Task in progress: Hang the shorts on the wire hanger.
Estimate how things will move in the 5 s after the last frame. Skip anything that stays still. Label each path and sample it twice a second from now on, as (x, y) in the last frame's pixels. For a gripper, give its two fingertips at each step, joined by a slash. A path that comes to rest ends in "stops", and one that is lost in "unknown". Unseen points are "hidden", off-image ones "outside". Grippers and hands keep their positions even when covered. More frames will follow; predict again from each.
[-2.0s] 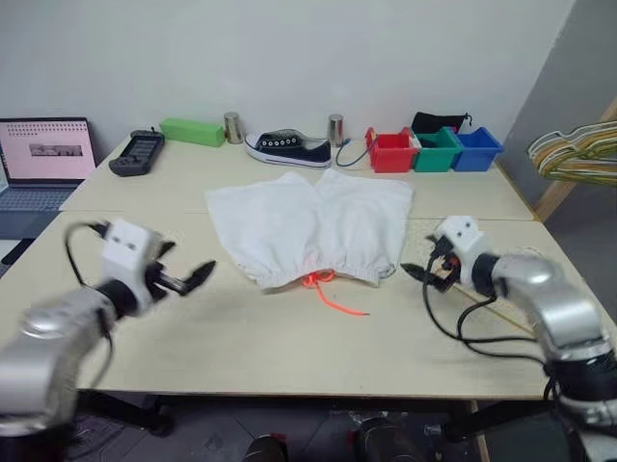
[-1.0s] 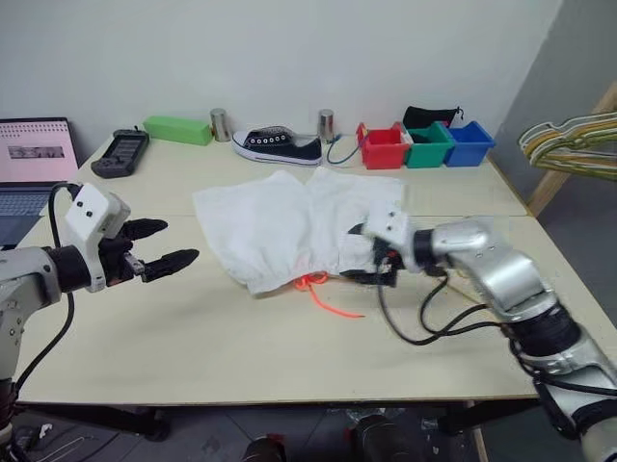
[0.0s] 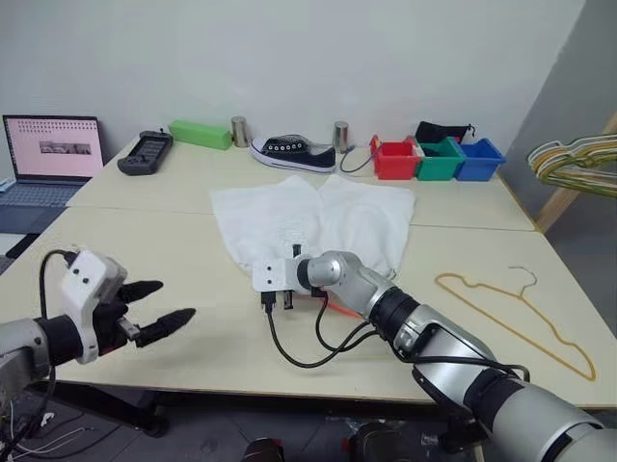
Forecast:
white shorts with orange drawstring: (314, 233) (342, 250) (331, 269) (330, 269) (312, 281) (294, 293) (287, 303) (282, 304) (280, 302) (268, 293) (273, 287)
yellow wire hanger: (517, 316) (530, 322) (513, 310) (510, 308) (499, 298) (488, 289) (491, 292) (491, 291) (491, 291) (497, 295) (502, 298)
left gripper: (163, 284)/(196, 311) (185, 282)/(212, 313) (208, 279)/(227, 315) (224, 281)/(228, 320) (206, 320)/(209, 346) (188, 360)/(189, 372) (190, 369)/(192, 383) (223, 309)/(224, 344) (273, 259)/(289, 295) (276, 257)/(294, 293) (281, 259)/(299, 295)
right gripper: (267, 280)/(267, 288) (353, 323)/(353, 330) (382, 323)/(390, 345) (371, 312)/(384, 355) (376, 290)/(381, 328) (382, 269)/(378, 301) (393, 248)/(381, 265) (385, 259)/(383, 263) (379, 251)/(377, 255) (350, 218)/(349, 221) (353, 213)/(351, 217)

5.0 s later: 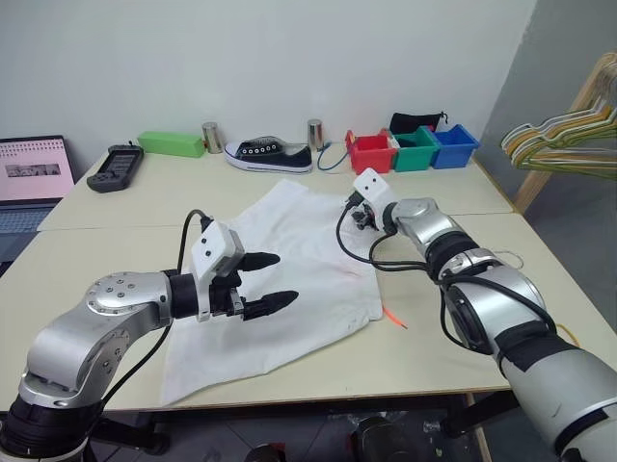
white shorts with orange drawstring: (273, 287) (272, 287) (276, 286) (277, 285) (280, 286) (289, 300) (290, 309) (287, 312) (271, 315) (264, 318) (258, 320)
yellow wire hanger: (502, 298) (501, 298) (505, 299) (507, 302) (506, 302) (508, 303) (510, 304) (512, 303) (495, 292) (490, 281) (489, 273)
left gripper: (281, 259)/(299, 295) (251, 273)/(270, 306) (223, 336)/(233, 376) (217, 357)/(226, 392) (212, 365)/(215, 378) (195, 372)/(198, 382) (212, 360)/(210, 380) (300, 287)/(303, 333) (383, 259)/(394, 298) (394, 269)/(404, 308) (394, 273)/(404, 311)
right gripper: (353, 213)/(351, 217) (397, 184)/(382, 211) (378, 289)/(388, 325) (365, 290)/(371, 320) (374, 313)/(376, 321) (380, 350)/(382, 360) (383, 353)/(388, 373) (424, 287)/(422, 325) (518, 280)/(499, 302) (524, 291)/(513, 303) (527, 300)/(523, 305)

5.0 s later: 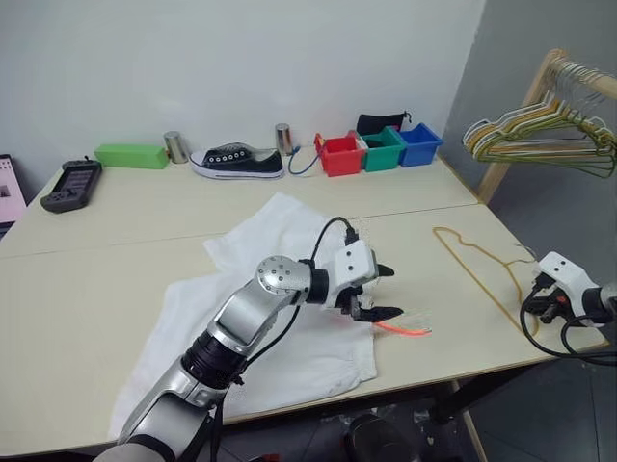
yellow wire hanger: (489, 273) (419, 218) (347, 173) (337, 176) (328, 179) (326, 178) (324, 181) (326, 190) (344, 199) stops
left gripper: (394, 273)/(404, 311) (308, 180)/(324, 211) (288, 190)/(299, 219) (284, 194)/(292, 222) (280, 198)/(286, 225) (281, 217)/(282, 232) (279, 218)/(279, 223) (274, 205)/(274, 210) (288, 197)/(288, 202) (289, 194)/(289, 200) (271, 197)/(276, 208)
right gripper: (527, 300)/(523, 305) (476, 246)/(475, 252) (403, 168)/(405, 174) (395, 170)/(397, 176) (386, 172)/(388, 177) (385, 171)/(387, 175) (386, 173)/(386, 183) (398, 180)/(390, 214) (408, 178)/(398, 215) (401, 191)/(397, 210) (399, 212)/(399, 218)

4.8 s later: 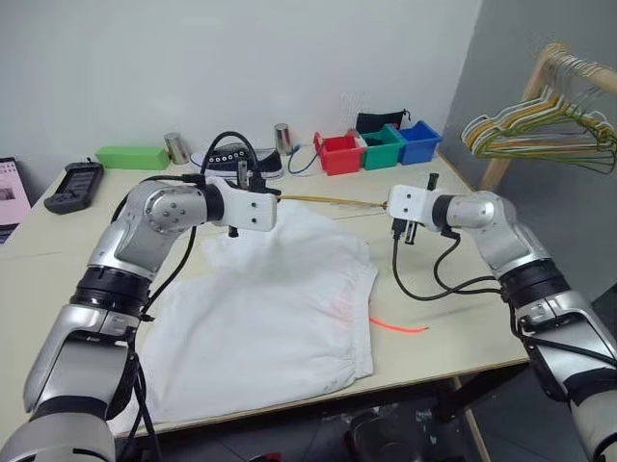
white shorts with orange drawstring: (257, 321) (269, 317) (280, 313) (288, 310) (289, 309) (290, 307) (291, 305) (293, 303) (293, 302) stops
yellow wire hanger: (333, 202) (362, 203) (390, 203) (430, 248) (467, 317) (488, 358) (487, 362) (485, 366) (464, 361) (447, 352) (434, 329)
left gripper: (280, 193)/(280, 199) (258, 202)/(270, 221) (236, 211)/(260, 243) (236, 238)/(264, 274) (248, 262)/(274, 300) (255, 277)/(281, 315) stops
right gripper: (390, 205)/(390, 211) (412, 222)/(411, 228) (434, 239)/(431, 244) (468, 305)/(465, 310) (501, 393)/(499, 398) (520, 448)/(518, 452) (521, 453)/(519, 457) (523, 458)/(521, 460) (490, 458)/(489, 460) (457, 448)/(456, 452) (426, 407)/(427, 411)

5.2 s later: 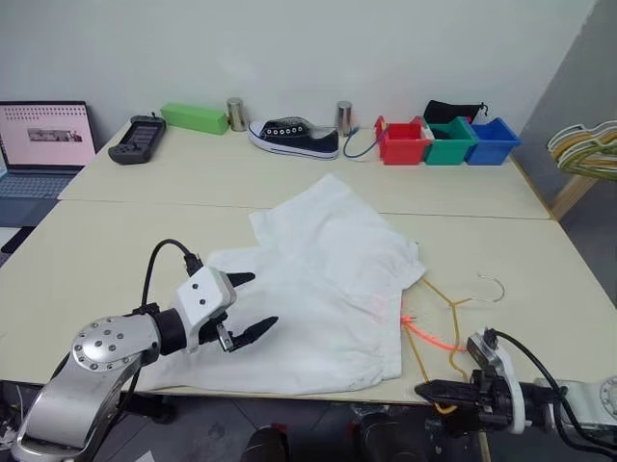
white shorts with orange drawstring: (297, 298) (300, 294) (278, 269) (259, 276) (245, 282) (241, 285) (241, 286) (233, 297) (227, 295) (229, 293) (232, 291)
yellow wire hanger: (430, 319) (422, 270) (353, 188) (319, 196) (308, 191) (304, 194) (307, 194) (294, 232) (270, 208) stops
left gripper: (255, 275)/(279, 317) (259, 280)/(280, 322) (248, 126)/(262, 184) (257, 139)/(264, 191) (259, 162)/(262, 203) (259, 178)/(261, 193) (260, 185)/(260, 191) (242, 225)/(242, 231) (221, 230)/(222, 235) (220, 231)/(221, 236) (216, 231)/(217, 236)
right gripper: (415, 388)/(415, 392) (412, 340)/(413, 344) (385, 242)/(383, 245) (363, 231)/(362, 236) (364, 221)/(362, 226) (367, 218)/(366, 224) (368, 218)/(366, 225) (400, 192)/(386, 227) (360, 266)/(339, 280) (314, 262)/(311, 266) (321, 255)/(319, 258)

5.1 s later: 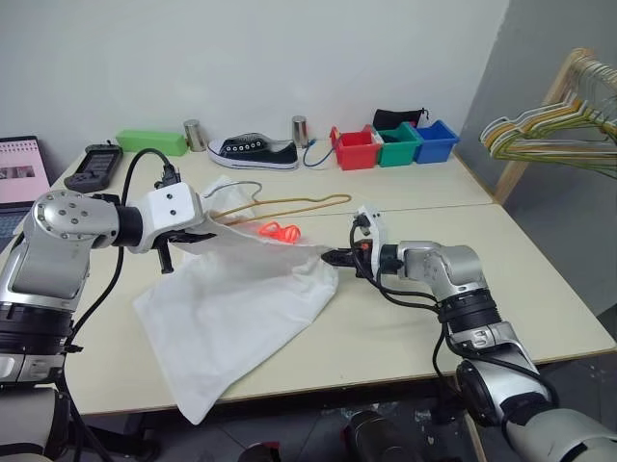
white shorts with orange drawstring: (232, 291) (249, 296) (254, 296) (255, 299) (283, 288) (328, 269) (329, 260) (337, 269) stops
yellow wire hanger: (265, 208) (266, 232) (267, 231) (269, 234) (281, 238) (301, 233) (311, 235) (331, 238) (343, 233) (356, 228) (367, 223)
left gripper: (215, 231)/(216, 236) (217, 249)/(218, 254) (218, 245)/(219, 249) (220, 247)/(221, 251) (235, 250)/(236, 254) (262, 245)/(263, 250) (263, 242)/(264, 247) (281, 241)/(281, 245) (280, 223)/(283, 242) (276, 203)/(283, 237) (273, 187)/(283, 234)
right gripper: (322, 254)/(320, 257) (342, 244)/(340, 247) (349, 241)/(347, 244) (351, 249)/(349, 251) (339, 237)/(337, 240) (317, 218)/(315, 222) (342, 227)/(340, 231) (369, 234)/(368, 239) (375, 238)/(373, 242) (384, 244)/(382, 248) (391, 248)/(389, 253)

